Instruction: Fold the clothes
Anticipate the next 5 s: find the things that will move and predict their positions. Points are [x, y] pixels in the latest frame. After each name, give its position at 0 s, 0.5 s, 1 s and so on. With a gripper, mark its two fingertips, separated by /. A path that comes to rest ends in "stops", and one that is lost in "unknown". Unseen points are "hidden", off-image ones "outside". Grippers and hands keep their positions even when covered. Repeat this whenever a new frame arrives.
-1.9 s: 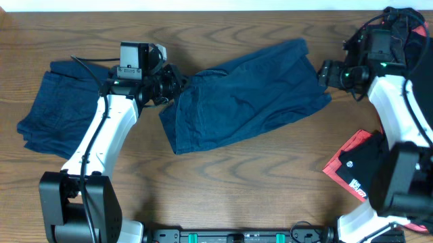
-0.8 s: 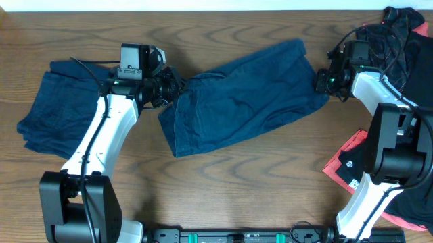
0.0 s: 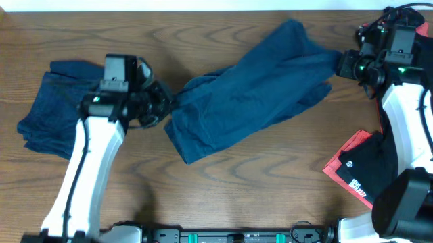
dark blue shorts: [251, 94] [252, 102] [249, 107] [246, 112] [245, 112] [244, 113] [245, 113] [242, 113] [210, 115] stops
robot's left gripper: [175, 104]/[176, 103] [168, 120]/[169, 120] [163, 125]/[175, 116] [152, 127]/[175, 109] [177, 112]/[184, 108] [194, 130]/[200, 127] [195, 139]/[201, 136] [187, 137]/[193, 135] [143, 126]/[154, 121] [162, 117]/[174, 113] [168, 128]/[179, 125]
robot's right gripper: [343, 62]/[343, 62] [344, 72]/[344, 72] [341, 72]/[347, 74] [334, 70]/[350, 73] [278, 66]/[286, 63] [258, 93]/[266, 92] [293, 89]/[305, 92] [312, 88]/[327, 94] [303, 68]/[325, 68] [265, 82]/[284, 74] [251, 82]/[267, 73]

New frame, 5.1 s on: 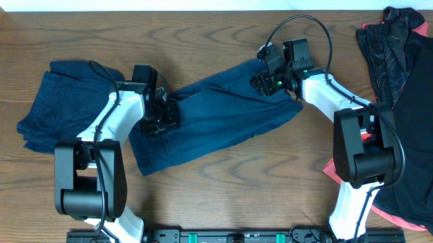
dark blue shorts: [210, 115] [210, 115] [210, 115] [211, 115] [213, 114] [218, 111] [219, 111] [219, 111] [222, 114] [228, 122] [229, 124]
robot's left gripper: [168, 128]/[179, 125] [168, 131]/[180, 127] [168, 131]/[180, 127] [168, 131]/[180, 127] [168, 131]/[180, 128] [169, 133]/[180, 129] [169, 133]/[180, 130] [169, 133]/[180, 130] [171, 133]/[184, 130] [174, 133]/[187, 131] [141, 105]/[169, 102]
robot's right gripper: [252, 82]/[267, 73] [252, 84]/[266, 76] [253, 84]/[265, 78] [254, 82]/[254, 82] [262, 53]/[262, 53] [262, 56]/[278, 55] [270, 92]/[278, 91] [282, 108]/[289, 109] [295, 112]/[296, 112] [312, 140]/[312, 140] [322, 110]/[334, 112]

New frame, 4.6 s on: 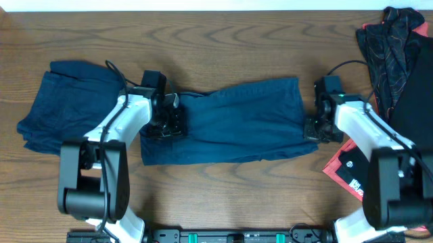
dark blue shorts: [229, 124] [229, 124] [229, 124] [229, 125] [229, 127] [224, 130] [218, 133] [211, 136] [215, 137] [221, 139] [225, 141]
robot's left gripper: [174, 133]/[187, 132] [130, 105]/[161, 100] [134, 130]/[159, 119] [160, 127]/[163, 126] [160, 133]/[161, 132] [159, 114]/[159, 114] [167, 93]/[167, 92] [172, 95]/[173, 95] [176, 96]/[176, 96] [203, 105]/[203, 104] [229, 120]/[230, 120]
robot's right gripper: [316, 138]/[316, 138] [320, 107]/[332, 109] [314, 112]/[326, 114] [311, 113]/[326, 114] [287, 107]/[294, 106] [222, 129]/[226, 127] [182, 153]/[184, 151] [204, 139]/[210, 136] [258, 144]/[264, 143] [263, 150]/[269, 149] [262, 149]/[268, 148]

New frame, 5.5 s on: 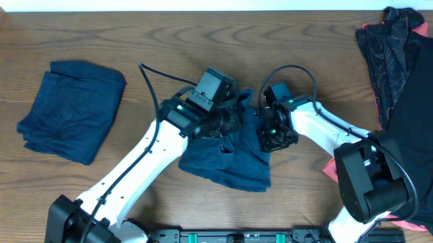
dark blue shorts: [228, 142] [230, 143] [232, 144] [233, 143] [236, 142] [236, 142] [241, 141] [245, 140] [247, 139] [247, 140] [245, 144]
robot's left gripper: [241, 120]/[241, 120] [255, 127]/[256, 127] [253, 129]/[256, 128] [244, 117]/[256, 118] [198, 99]/[210, 97] [202, 117]/[213, 114] [203, 134]/[213, 131] [201, 140]/[209, 139] [211, 77]/[226, 77] [211, 89]/[226, 89] [198, 124]/[211, 125]
robot's right gripper: [263, 150]/[268, 148] [262, 150]/[268, 148] [263, 150]/[268, 148] [271, 154]/[278, 152] [286, 115]/[298, 114] [265, 112]/[272, 111] [267, 129]/[270, 129] [273, 119]/[278, 118] [278, 123]/[286, 121] [264, 160]/[271, 158] [268, 173]/[277, 171]

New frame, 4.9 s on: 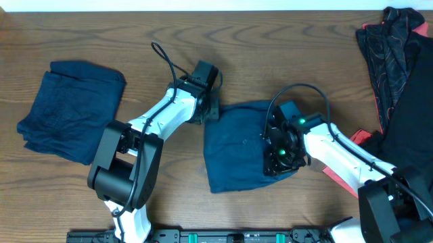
dark blue shorts: [247, 145] [238, 142] [238, 142] [238, 142] [244, 144] [244, 145] [196, 123] [118, 85] [84, 81] [79, 88] [75, 96]
robot's left gripper: [202, 115]/[215, 115] [188, 149]/[198, 150] [180, 124]/[206, 124] [195, 106]/[219, 108] [214, 116]/[232, 116] [231, 126]/[232, 126] [179, 102]/[180, 102] [83, 71]/[84, 70] [56, 73]/[57, 72] [39, 49]/[39, 49] [48, 85]/[48, 84]
robot's right gripper: [266, 174]/[275, 172] [267, 132]/[278, 129] [269, 130]/[280, 128] [269, 131]/[280, 128] [269, 131]/[280, 128] [270, 132]/[281, 129] [284, 125]/[298, 123] [288, 128]/[302, 126] [289, 132]/[303, 130] stops

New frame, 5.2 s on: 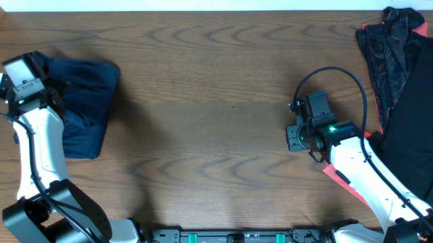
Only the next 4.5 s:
dark blue shorts: [73, 99] [69, 107] [64, 115] [63, 117] stops
folded navy garment: [66, 113] [62, 119] [58, 125] stops
robot's left gripper: [45, 93]/[45, 92] [39, 112]/[39, 110] [28, 138]/[32, 119] [34, 127]/[43, 94] [119, 77]/[147, 66] [148, 110]/[180, 107] [146, 123]/[181, 123] [124, 123]/[164, 122] stops
robot's right gripper: [290, 136]/[304, 134] [291, 137]/[304, 135] [291, 138]/[304, 136] [282, 136]/[310, 132] [269, 110]/[300, 105] [295, 112]/[328, 113] [305, 131]/[340, 133] [330, 141]/[369, 146] stops

